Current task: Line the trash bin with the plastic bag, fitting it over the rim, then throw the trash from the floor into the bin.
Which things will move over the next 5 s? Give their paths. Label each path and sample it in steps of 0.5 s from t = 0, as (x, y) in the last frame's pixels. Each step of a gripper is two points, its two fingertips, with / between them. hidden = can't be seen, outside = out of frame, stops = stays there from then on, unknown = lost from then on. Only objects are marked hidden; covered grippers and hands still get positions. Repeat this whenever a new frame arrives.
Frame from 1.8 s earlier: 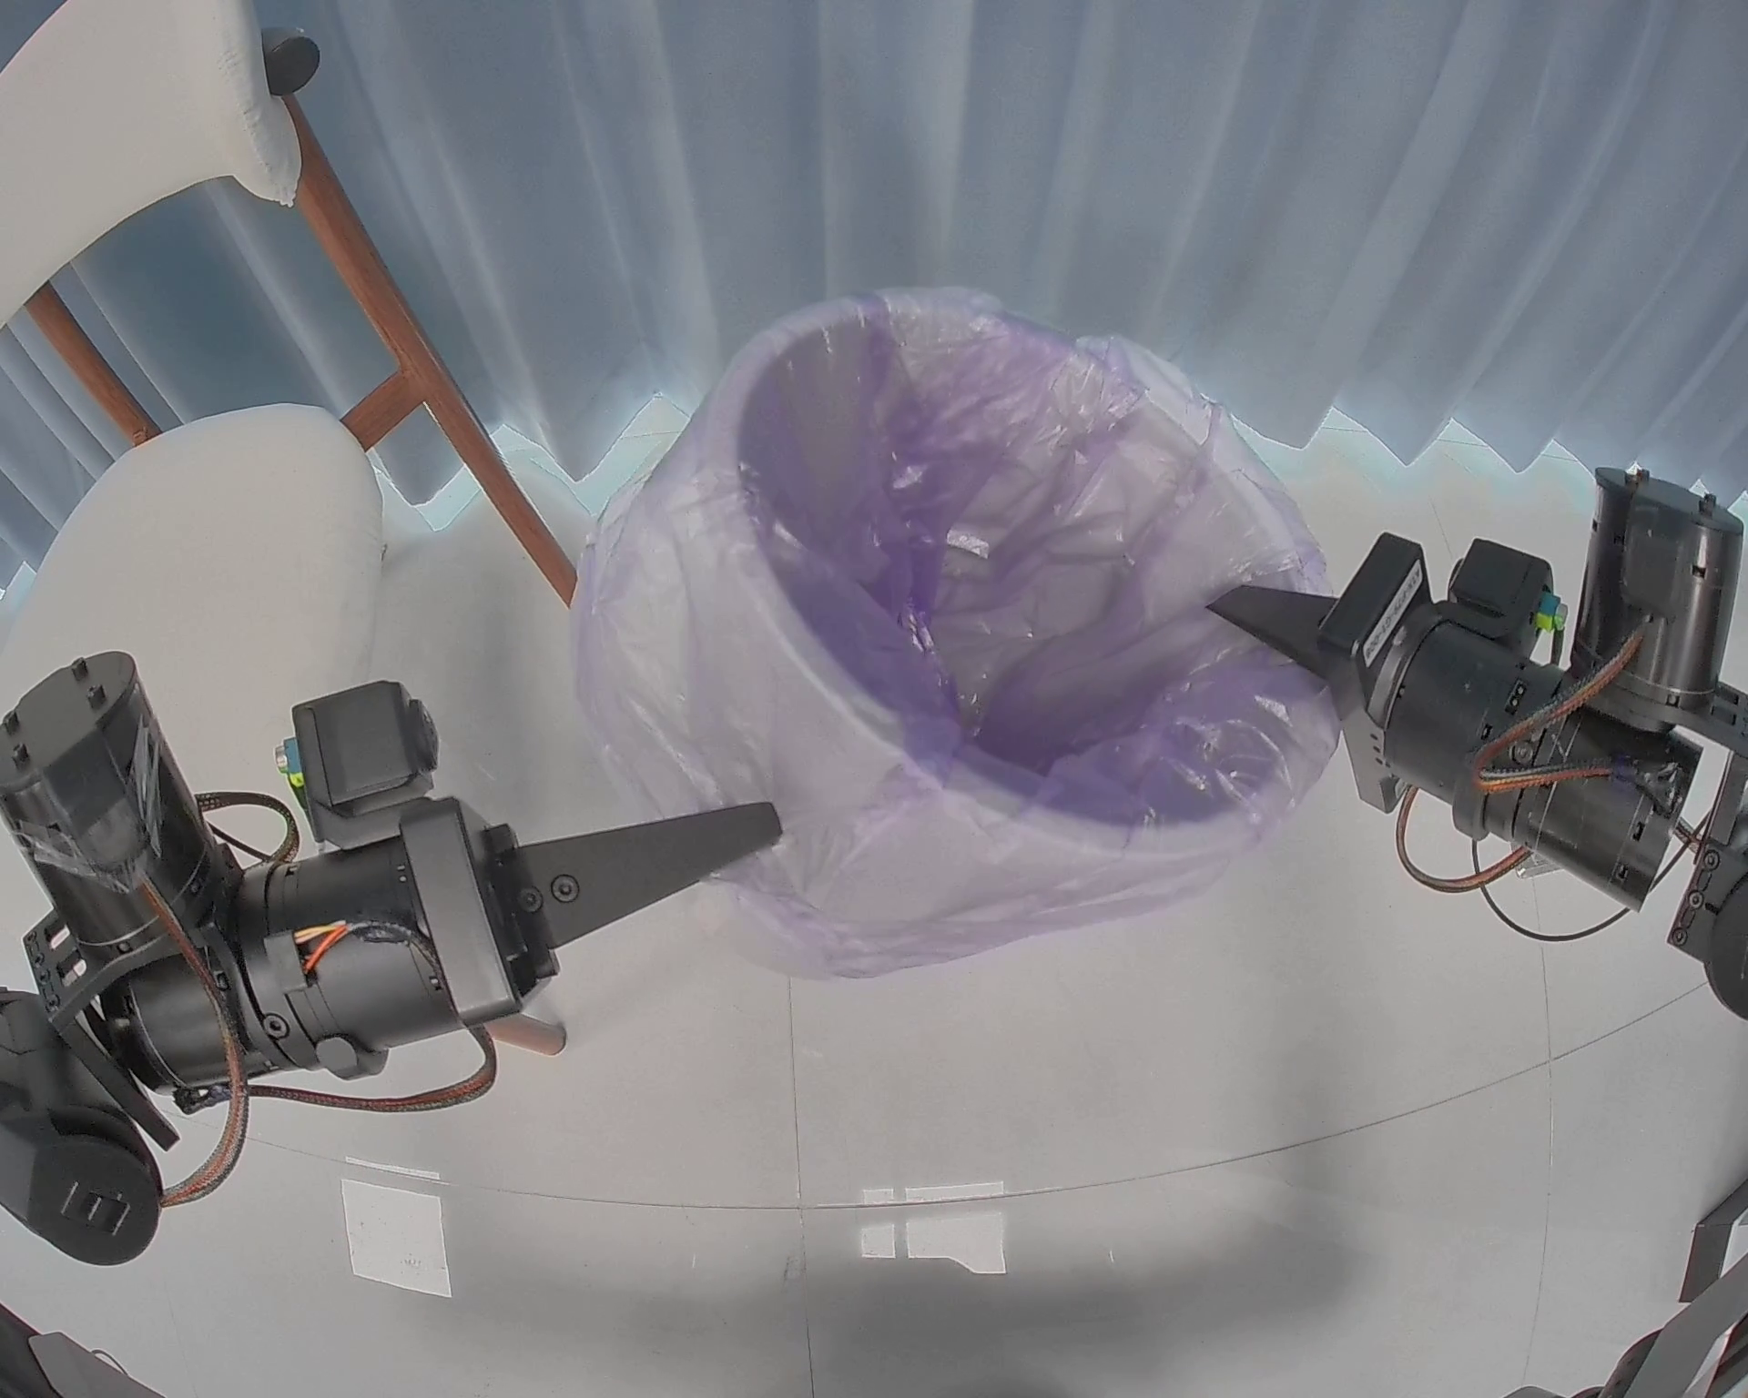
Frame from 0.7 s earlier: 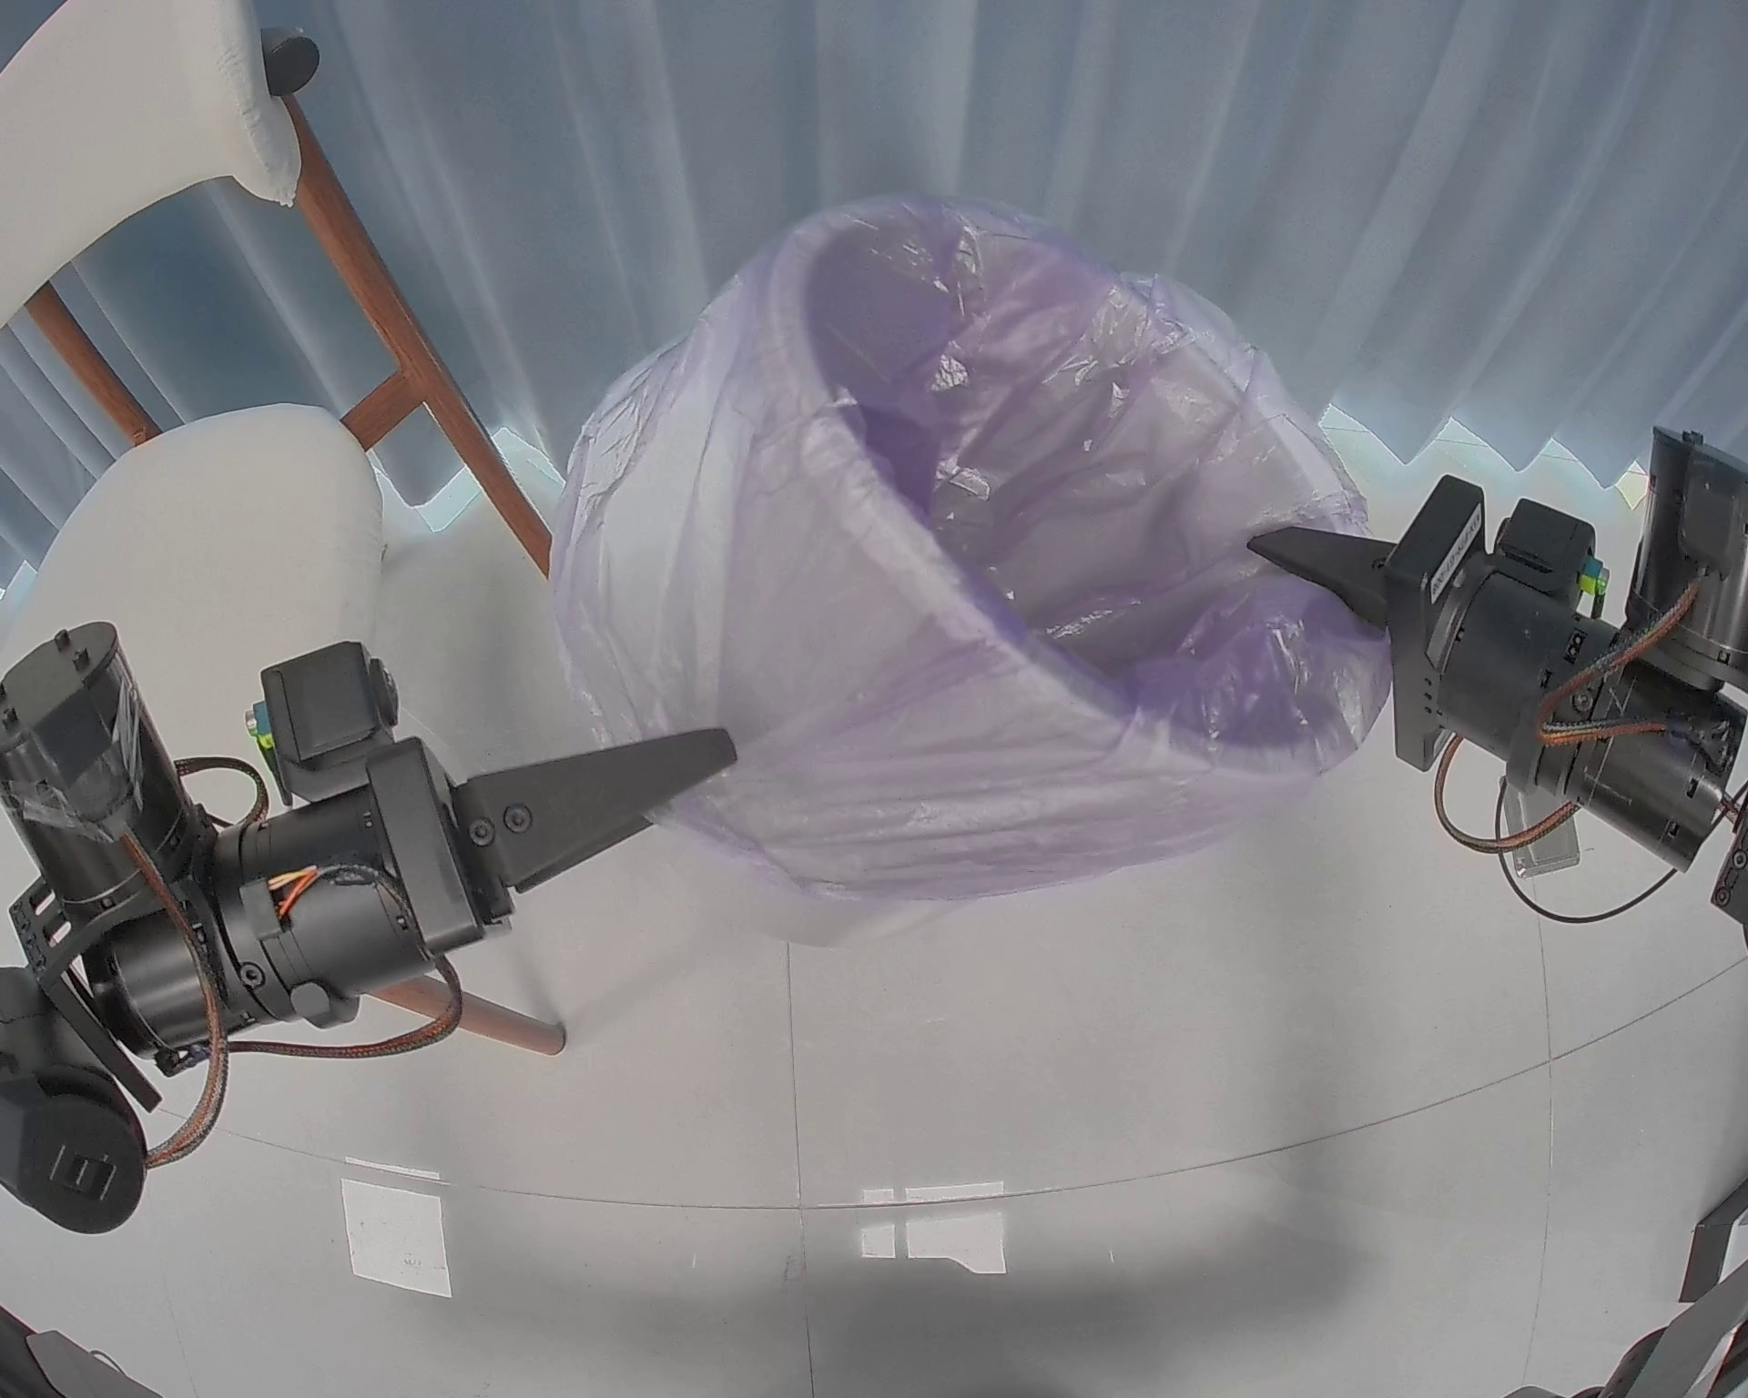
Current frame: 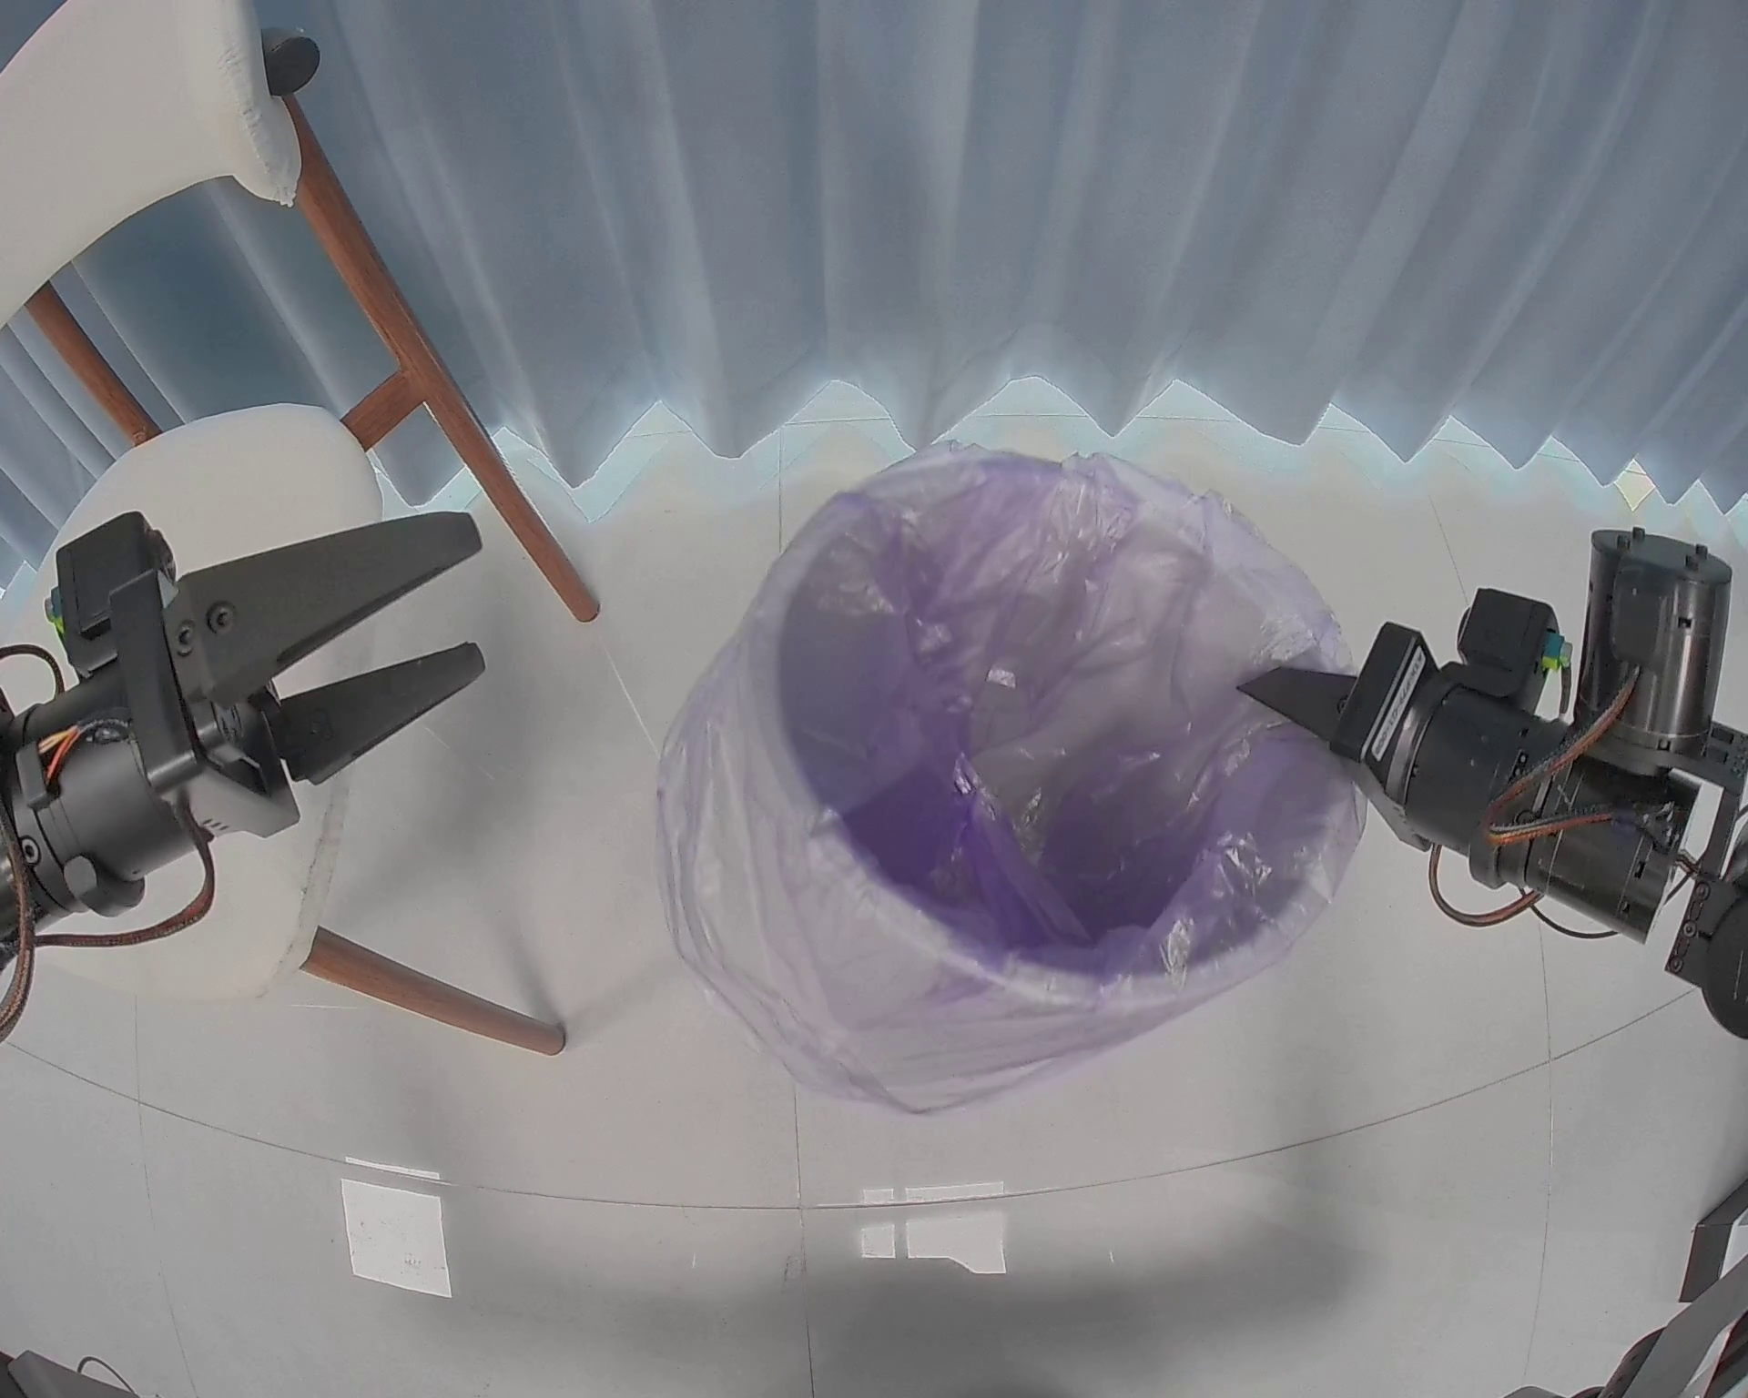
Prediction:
white trash bin: (1052, 743) (1043, 827) (1025, 872) (1002, 923) (982, 980) (981, 999) (994, 966) (957, 952) (869, 1018) (885, 978) (901, 937)
purple plastic bag: (1013, 775) (1041, 830) (1027, 856) (1006, 893) (978, 937) (970, 948) (981, 933) (934, 952) (836, 1015) (893, 957) (950, 900)
robot's left gripper: (472, 652)/(457, 538) (653, 915)/(705, 850) (710, 978)/(814, 918) (722, 1011)/(844, 963) (729, 1020)/(856, 975) (781, 1017)/(802, 1011) (793, 994)/(814, 987) (788, 988)/(808, 981) (786, 984)/(797, 980) (789, 981)/(801, 977) (835, 870)/(839, 867)
robot's right gripper: (1250, 688)/(1262, 701) (1246, 718)/(1261, 723) (1219, 742)/(1236, 741) (1190, 784)/(1209, 779) (1141, 850)/(1161, 842) (1123, 836)/(1144, 828) (1043, 854)/(1190, 801) (1099, 782)/(1240, 747) (1142, 711)/(1270, 696) stops

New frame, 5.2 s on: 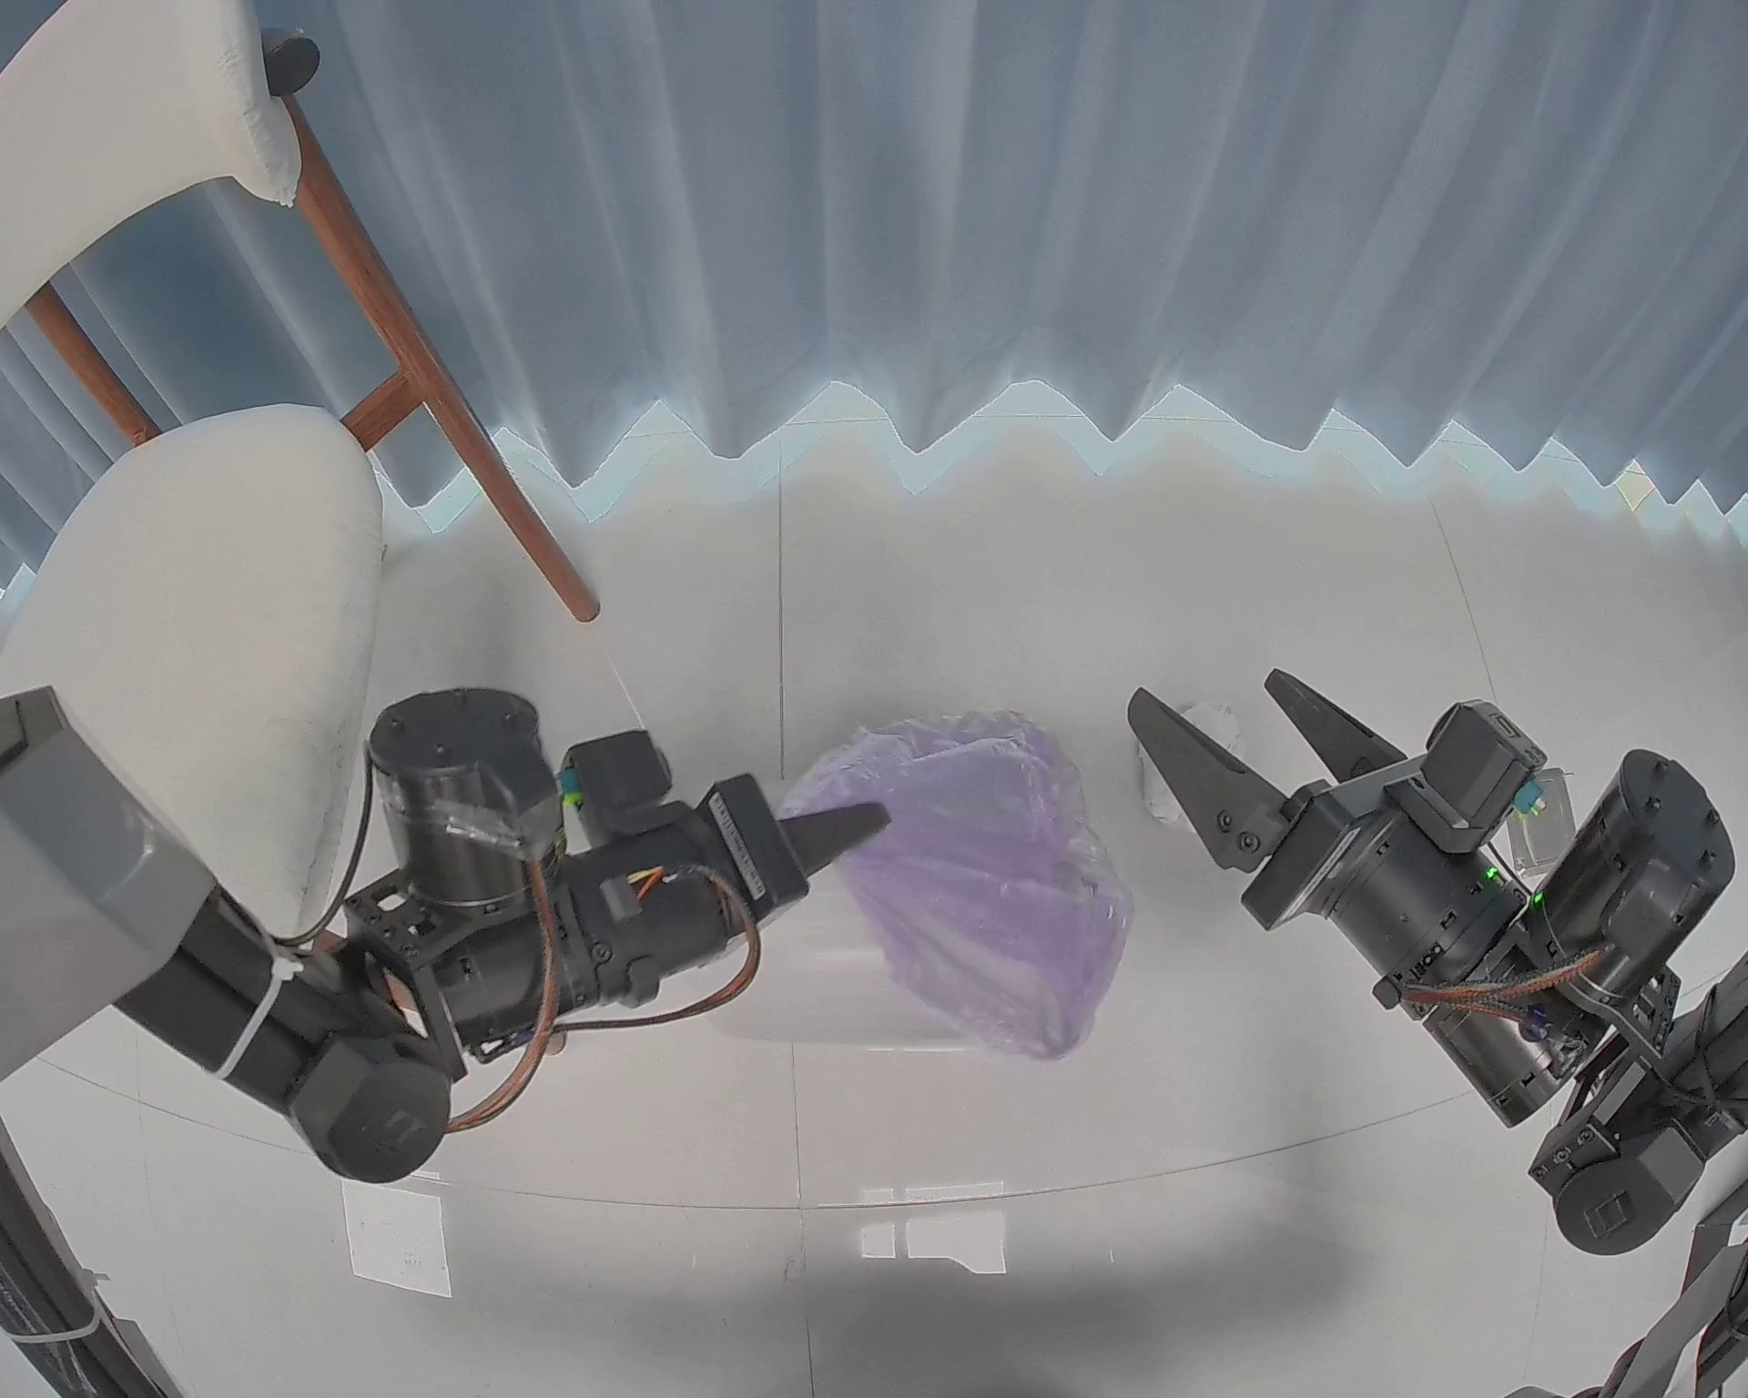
white trash bin: (907, 920) (920, 909) (923, 906) (923, 906) (923, 906) (927, 900) (945, 872) (959, 850) (941, 857) (882, 899) (816, 987)
purple plastic bag: (972, 877) (977, 861) (978, 857) (982, 855) (977, 846) (965, 840) (955, 816) (950, 816) (923, 838) (864, 893) (787, 973)
robot's left gripper: (878, 815)/(882, 812) (857, 854)/(861, 850) (855, 870)/(859, 868) (857, 842)/(913, 795) (793, 775)/(856, 700) (782, 780)/(849, 703) (773, 771)/(842, 698) (763, 758)/(830, 685) (755, 765)/(831, 705) stops
robot's right gripper: (1147, 711)/(1275, 696) (1154, 710)/(1280, 695) (1181, 794)/(1283, 816) (1164, 767)/(1247, 802) (1104, 799)/(1175, 824) (1057, 862)/(1093, 872) (1069, 803)/(1079, 806) (1028, 798)/(1043, 792) (930, 899)/(946, 889) (850, 976)/(954, 911) (784, 977)/(913, 896)

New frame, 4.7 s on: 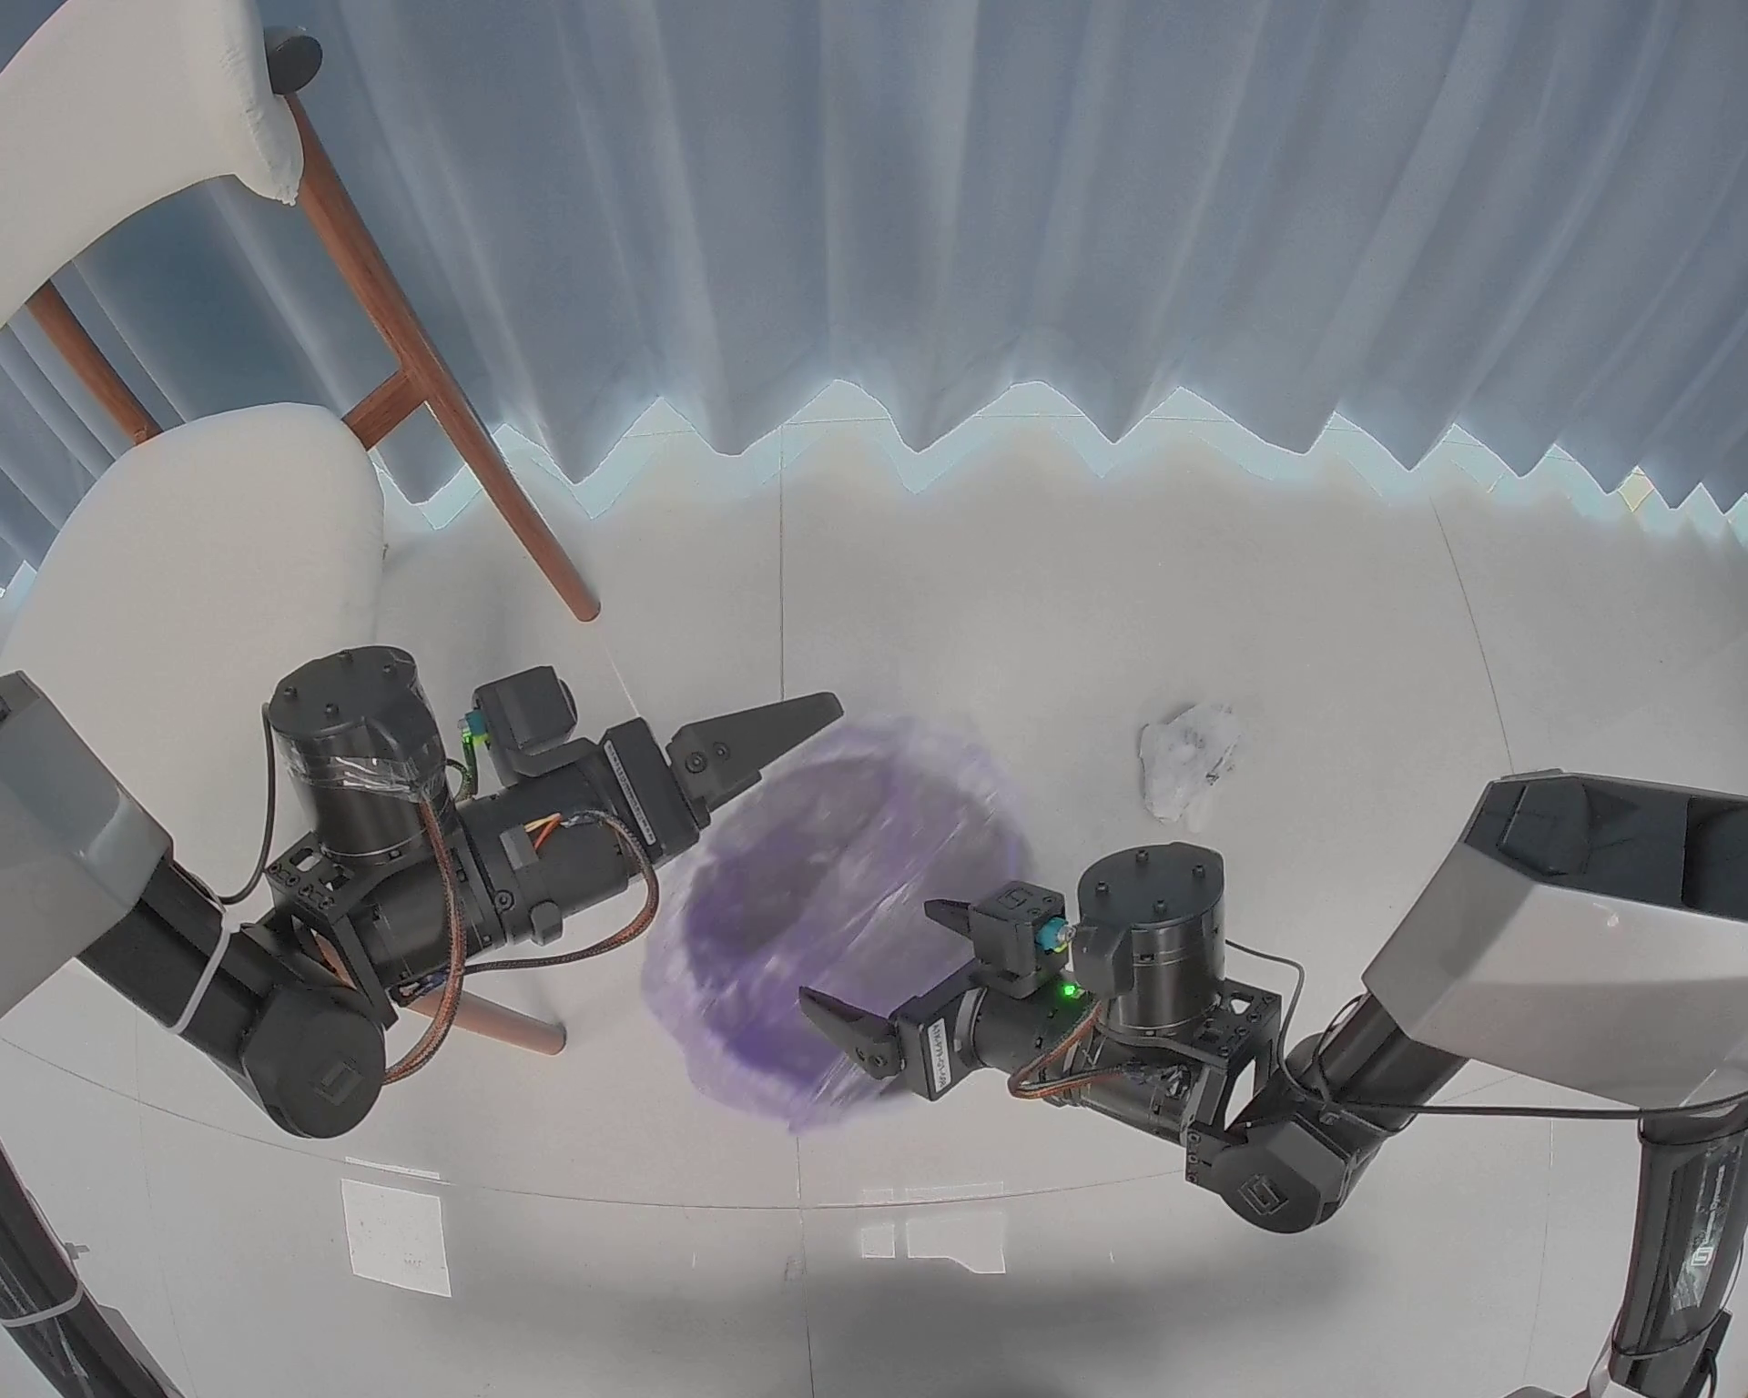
purple plastic bag: (836, 920) (798, 925) (818, 893) (834, 920) (849, 947) (855, 942) (874, 928) (890, 926) (890, 939) stops
robot's left gripper: (755, 767)/(831, 708) (756, 768)/(832, 710) (759, 775)/(839, 725) (727, 654)/(770, 541) (691, 664)/(748, 540) (615, 648)/(679, 539) (600, 636)/(659, 526) (608, 666)/(677, 580) (614, 682)/(685, 601) (627, 698)/(702, 621) (635, 709)/(712, 633)
robot's right gripper: (813, 998)/(936, 918) (803, 920)/(936, 850) (923, 830)/(1052, 801) (959, 804)/(1089, 785) (906, 868)/(1037, 836) (940, 862)/(948, 860) (1035, 683)/(1042, 683) (1075, 633)/(1081, 633) (1071, 712)/(1076, 713) (1045, 759)/(1057, 764) (1031, 661)/(1103, 731)

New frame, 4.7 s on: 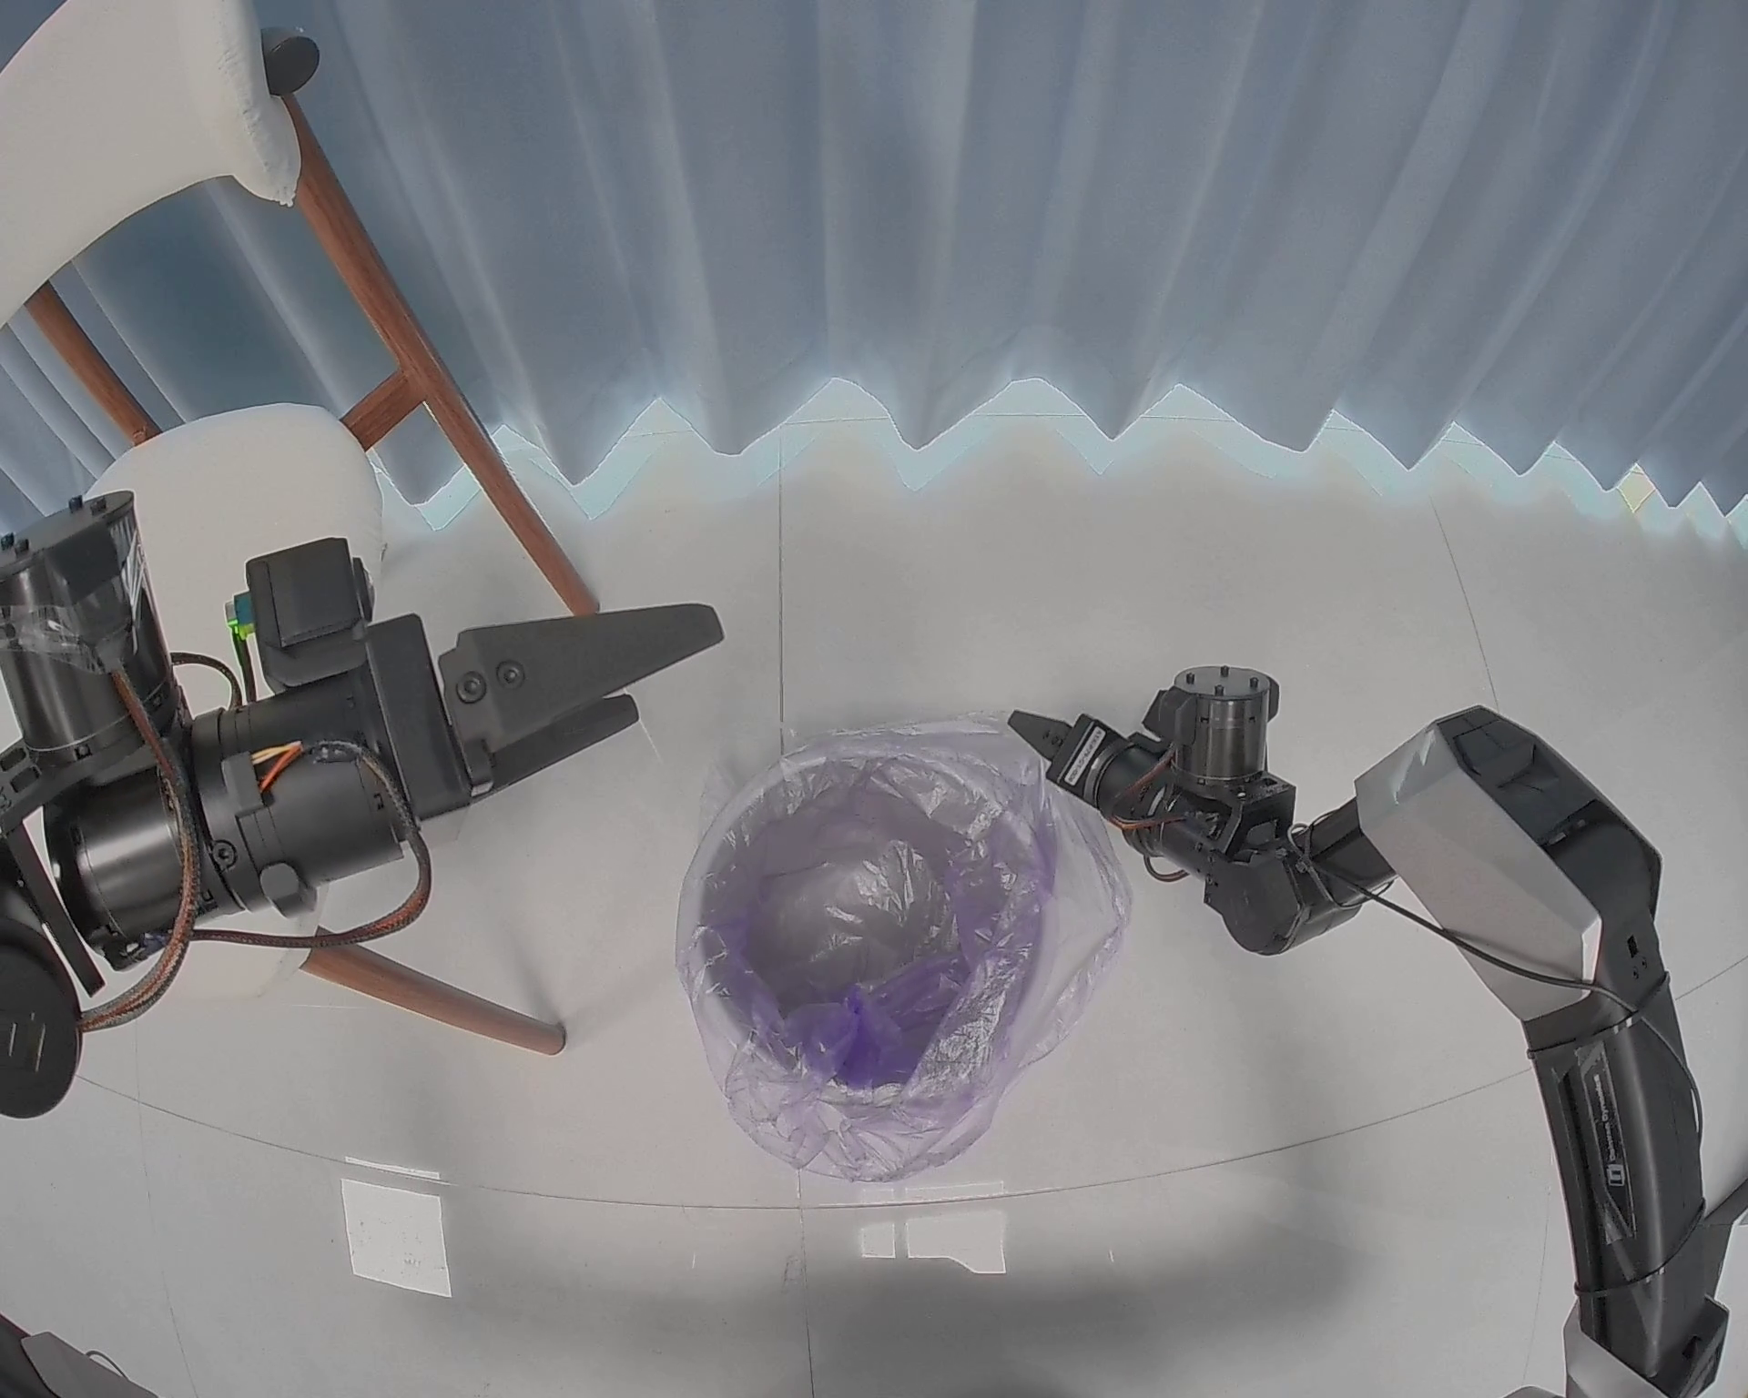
white trash bin: (866, 928) (866, 928) (850, 930) (834, 931) (897, 861) (930, 811) (934, 797) (934, 797) (912, 800) (843, 812) (725, 835)
purple plastic bag: (890, 945) (890, 945) (871, 943) (852, 940) (912, 862) (945, 830) (950, 827) (950, 827) (931, 829) (868, 839) (757, 860)
crumpled white trash: hidden (1188, 762) (1188, 762) (1188, 762) hidden hidden (1188, 762) (1188, 762) (1174, 764) (1125, 773) (1035, 789)
robot's left gripper: (630, 703)/(705, 626) (638, 710)/(714, 635) (641, 714)/(718, 641) (645, 719)/(724, 650) (645, 724)/(726, 661) (645, 726)/(726, 664) (653, 716)/(734, 655) (632, 563)/(691, 485) (572, 495)/(607, 402) (508, 470)/(526, 381) (427, 460)/(437, 370)
robot's right gripper: (1018, 722)/(1082, 762) (1028, 704)/(1114, 780) (957, 906)/(1086, 926) (948, 951)/(1028, 958) (1047, 824)/(1063, 823) (1063, 774)/(1119, 772) (1054, 686)/(1170, 703) (1125, 802)/(1245, 817) (1160, 789)/(1256, 858) (1125, 891)/(1242, 912) (1069, 901)/(1183, 908)

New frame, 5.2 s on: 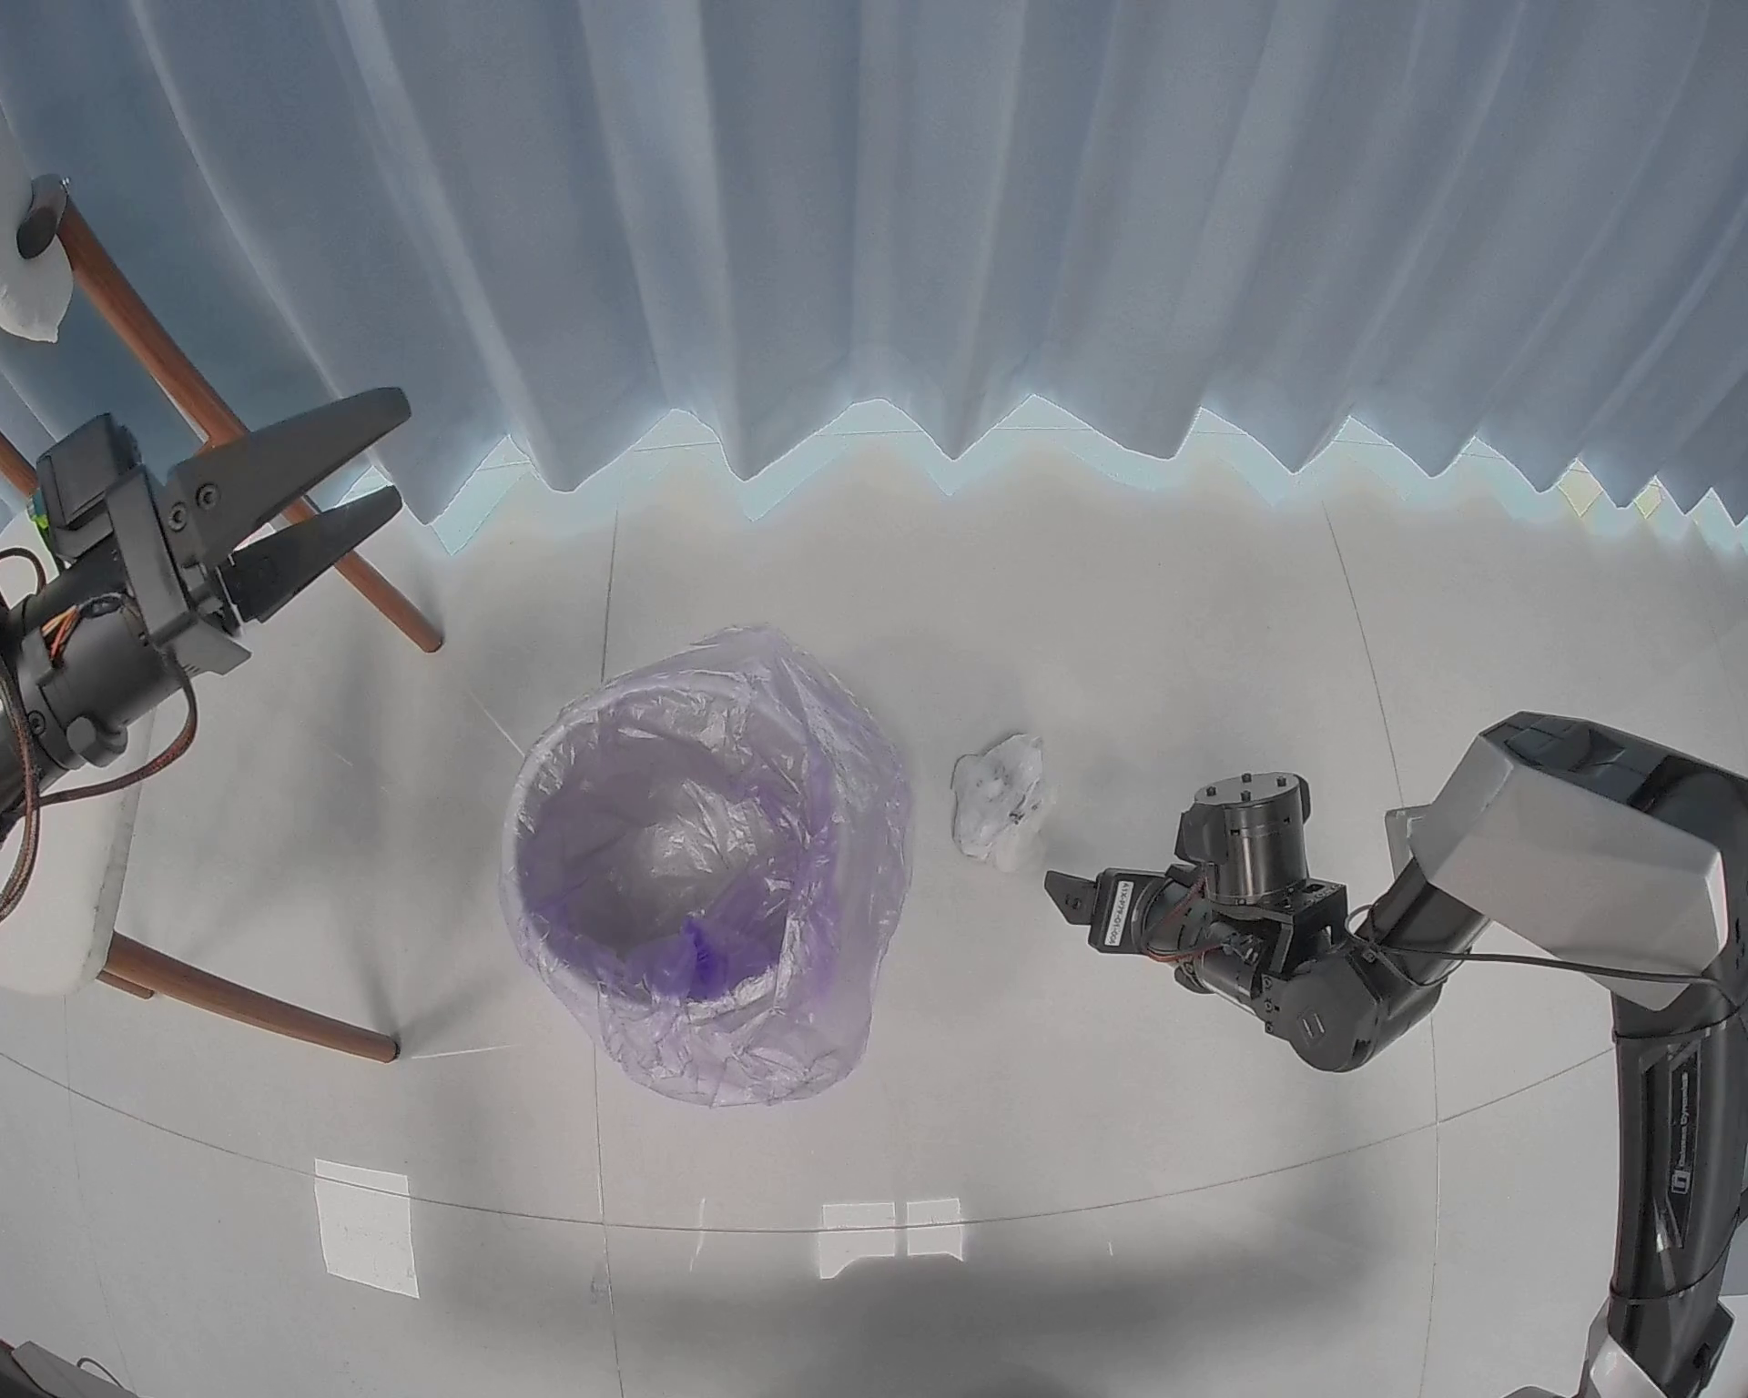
white trash bin: (677, 844) (668, 962) (664, 1029) (664, 1040) (659, 1039) (653, 1037) (647, 1035) (743, 1045) (819, 1054) stops
purple plastic bag: (713, 868) (708, 971) (707, 1026) (707, 1035) (702, 1033) (695, 1031) (688, 1029) (772, 1042) (839, 1051) (839, 1054) (851, 1082)
crumpled white trash: (1000, 795) (1002, 883) (1002, 932) (1002, 939) (983, 917) (958, 888) (934, 860) (863, 968) (812, 1053) (842, 1053) (854, 1064)
robot's left gripper: (384, 490)/(384, 404) (388, 515)/(386, 436) (357, 454)/(343, 343) (338, 443)/(322, 330) (333, 433)/(316, 322) (358, 445)/(328, 348) (426, 488)/(345, 379) (453, 558)/(188, 457) (384, 1006)/outside (364, 1040)/outside (359, 1043)/outside
robot's right gripper: (1056, 885)/(1167, 893) (1033, 860)/(1139, 874) (1009, 879)/(1111, 896) (1000, 910)/(1095, 930) (1050, 915)/(1058, 917) (1051, 841)/(1060, 845) (1022, 832)/(1034, 837) (876, 1010)/(889, 1011) (871, 1022)/(882, 1021) (875, 1035)/(920, 1030) (860, 939)/(1003, 934)

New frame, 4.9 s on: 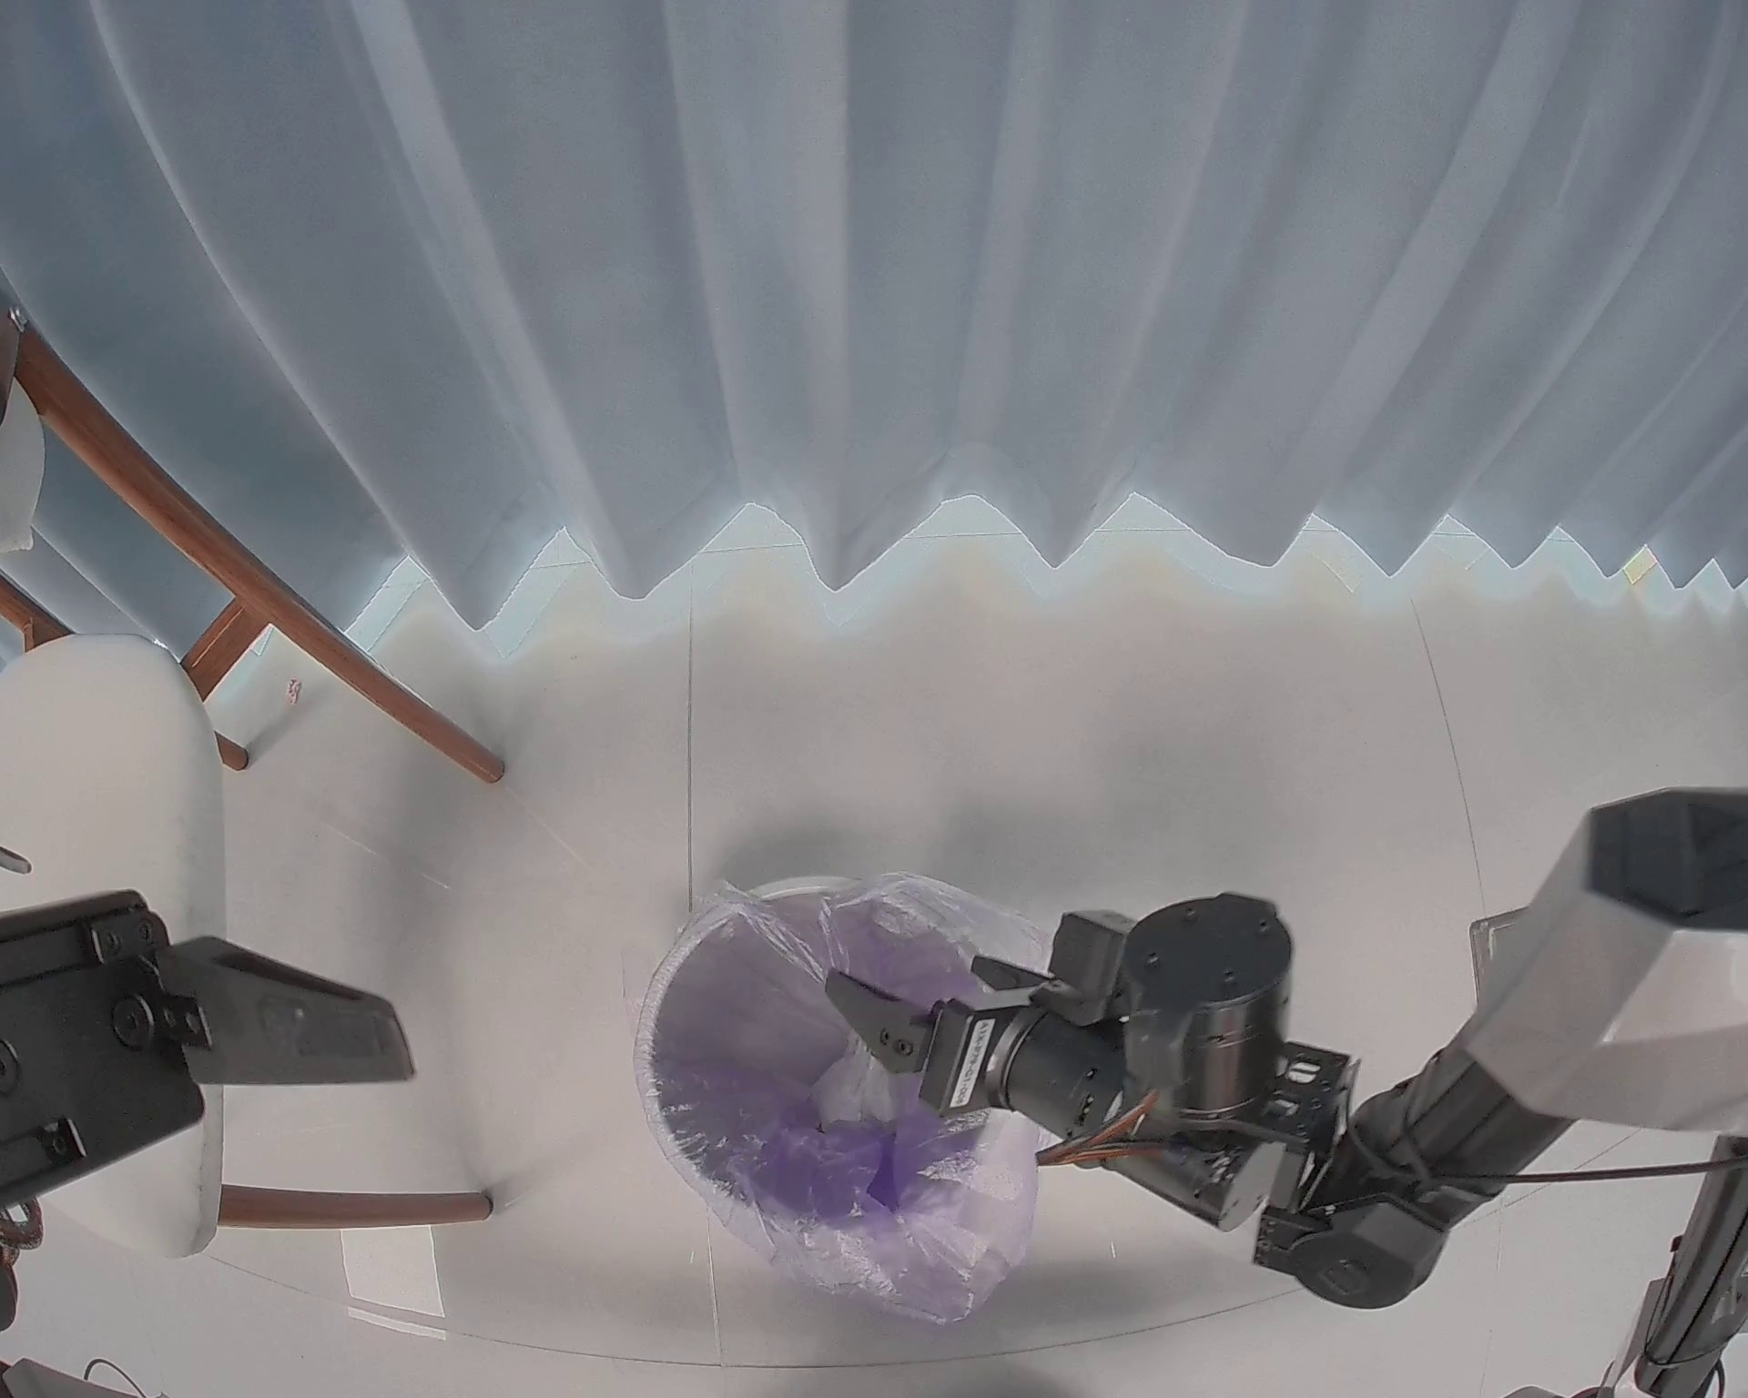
white trash bin: (819, 1054) (822, 1038) (825, 917) (882, 865) (939, 813) (961, 792) stops
purple plastic bag: (849, 1087) (858, 1065) (858, 945) (910, 894) (962, 842) (983, 822) stops
crumpled white trash: (855, 1070) (852, 1040) (855, 937) (903, 890) (951, 843) (970, 825) stops
robot's left gripper: (360, 1047)/outside (311, 933)/outside (147, 1061)/outside (71, 970)/outside (74, 704)/outside (156, 1061)/(124, 1339) outside (115, 1137)/(216, 1274) (35, 1153)/(142, 1175) (83, 1175)/(207, 1240) (84, 1175)/(208, 1241)
robot's right gripper: (841, 984)/(981, 975) (1039, 764)/(1164, 787) (1279, 732)/(1349, 766) (1412, 729)/(1477, 760) (1621, 755)/(1705, 757) (1746, 915)/outside (1669, 1120)/outside (1660, 1136)/outside (1656, 1138)/(1746, 1100) (1640, 1159)/(1732, 1102) (1627, 1182)/(1723, 1112)

